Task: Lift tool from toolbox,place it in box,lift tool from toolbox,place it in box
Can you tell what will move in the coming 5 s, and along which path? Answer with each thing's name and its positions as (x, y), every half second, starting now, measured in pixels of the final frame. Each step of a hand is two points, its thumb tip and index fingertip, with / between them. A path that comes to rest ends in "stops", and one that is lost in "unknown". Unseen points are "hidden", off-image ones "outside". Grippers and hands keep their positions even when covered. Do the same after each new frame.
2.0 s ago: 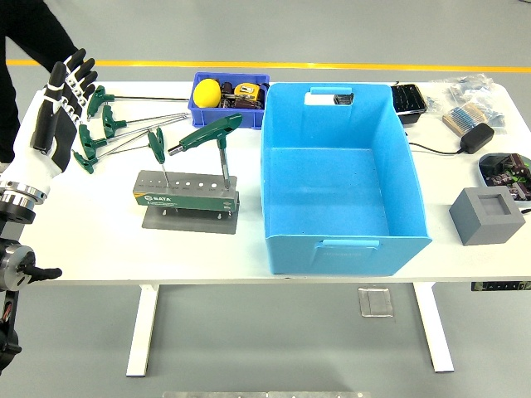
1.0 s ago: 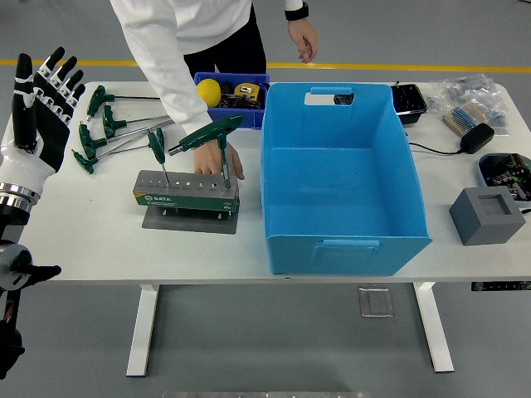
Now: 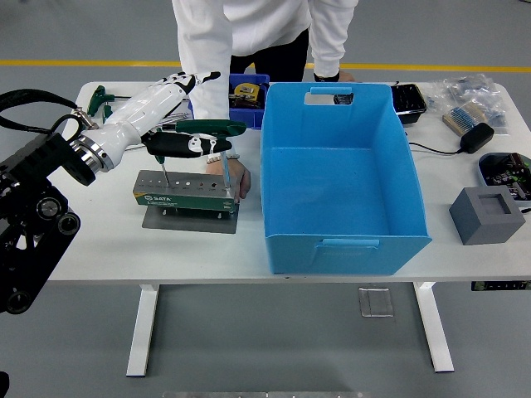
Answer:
large green T-handle hex key: (213, 142) (213, 142) (213, 142) (213, 142) (213, 142) (213, 142) (214, 142) (215, 143) (216, 144) (219, 141) (217, 131)
white and black robot hand: (230, 145)/(219, 75) (246, 146)/(235, 79) (255, 153)/(240, 98) (247, 156)/(224, 115) (241, 157)/(213, 118) (243, 154)/(213, 118) (243, 147)/(211, 117) (246, 144)/(212, 117) (247, 149)/(216, 119) (248, 142)/(218, 117) (243, 130)/(214, 104)

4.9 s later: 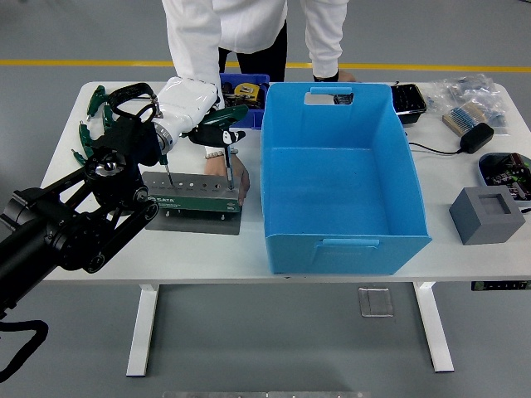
large green T-handle hex key: (217, 135) (215, 113) (207, 66) (257, 32) (338, 112) (361, 166) (367, 176) (336, 182) (334, 187) stops
white and black robot hand: (244, 134)/(215, 109) (237, 111)/(212, 80) (230, 65)/(205, 27) (274, 35)/(253, 0) (363, 115)/(338, 73) (382, 172)/(364, 132) (387, 185)/(374, 144) (382, 187)/(377, 155) (386, 182)/(391, 140) (305, 164)/(308, 125) (204, 103)/(183, 70)
human hand on the left: (244, 197)/(241, 205) (244, 197)/(241, 205) (241, 179)/(232, 185) (207, 177)/(197, 186) stops
human hand on the right: (325, 86)/(342, 91) (325, 86)/(342, 91) (325, 86)/(342, 91) (325, 86)/(342, 91) (325, 86)/(342, 91) (325, 86)/(342, 91) (325, 86)/(342, 91) (325, 86)/(342, 91) (324, 84)/(345, 90) (324, 61)/(339, 67) (304, 83)/(319, 103)

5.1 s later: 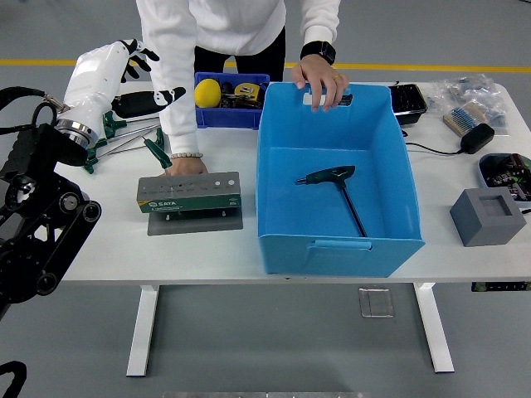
grey and green metal tool rack: (191, 203) (191, 203) (191, 203) (191, 203) (191, 203) (191, 203) (190, 204) (187, 206) (183, 206) (181, 206) (178, 206)
white and black robot hand: (184, 90)/(158, 59) (197, 167)/(194, 115) (187, 192)/(190, 149) (183, 206)/(184, 170) (176, 211)/(175, 176) (170, 208)/(168, 176) (171, 207)/(166, 177) (174, 207)/(164, 178) (171, 205)/(158, 176) (168, 201)/(154, 173) (165, 195)/(151, 167)
human hand on the left: (207, 177)/(196, 187) (207, 177)/(196, 187) (207, 177)/(196, 187) (207, 177)/(196, 187) (207, 177)/(196, 187) (207, 177)/(196, 187) (207, 178)/(196, 187) (207, 180)/(195, 189) (203, 180)/(190, 189) (198, 179)/(184, 187) (191, 177)/(169, 180)

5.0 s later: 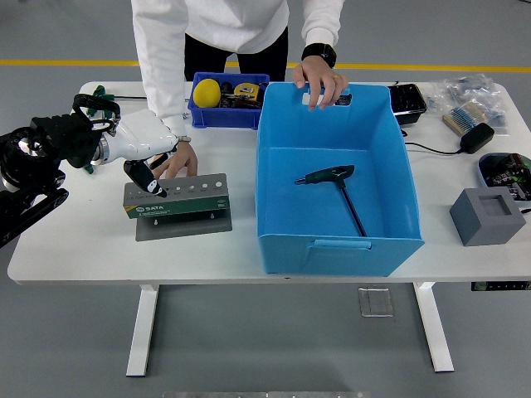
small green T-handle hex key: (152, 162) (153, 160) (155, 149) (156, 141) (154, 132) (182, 80) (252, 62) (316, 107) (324, 154) (342, 198) (336, 215)
white and black robot hand: (165, 195)/(151, 167) (165, 192)/(152, 165) (168, 174)/(154, 148) (173, 161)/(157, 140) (174, 152)/(154, 129) (209, 100)/(182, 75) (285, 84)/(253, 56) (346, 126)/(315, 100) (351, 174)/(341, 148) (354, 192)/(368, 152) (352, 179)/(373, 128)
human hand on the left: (191, 177)/(169, 180) (144, 107)/(116, 114) (107, 47)/(83, 51) (119, 13)/(99, 14) outside outside outside outside outside outside outside
human hand on the right: (300, 87)/(311, 109) (297, 80)/(321, 98) (313, 9)/(331, 19) (295, 22)/(300, 27) (248, 31)/(256, 40) outside outside outside outside outside outside

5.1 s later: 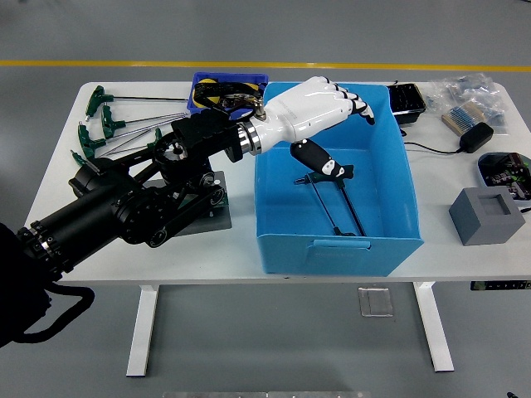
white and black robot hand: (352, 175)/(373, 123) (316, 109)/(301, 67) (184, 69)/(188, 64) (94, 83)/(110, 84) (73, 103)/(91, 105) (61, 107)/(83, 112) (49, 109)/(75, 114) (46, 111)/(68, 114) (47, 113)/(62, 114) (46, 115)/(59, 116) (44, 120)/(58, 120)

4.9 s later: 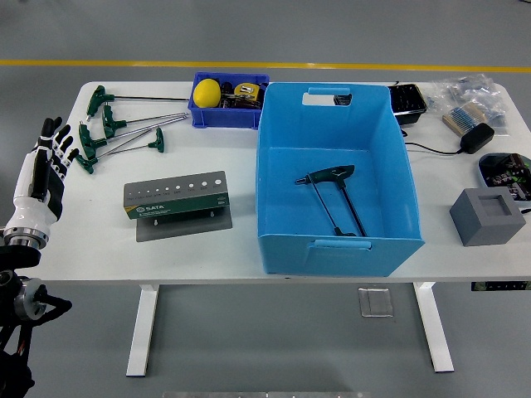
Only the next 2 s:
white and black robot hand: (49, 119)/(61, 119) (27, 124)/(49, 125) (4, 137)/(46, 118) (0, 149)/(25, 106) (22, 128)/(43, 107)

